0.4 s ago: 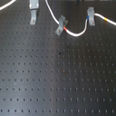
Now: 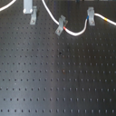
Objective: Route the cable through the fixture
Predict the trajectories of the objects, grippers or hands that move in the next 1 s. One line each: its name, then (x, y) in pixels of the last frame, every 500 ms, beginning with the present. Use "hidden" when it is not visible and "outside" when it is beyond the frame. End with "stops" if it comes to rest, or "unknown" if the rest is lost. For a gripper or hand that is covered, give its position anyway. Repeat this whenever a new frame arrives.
white cable with colored bands: (58, 23) (56, 20) (57, 20)

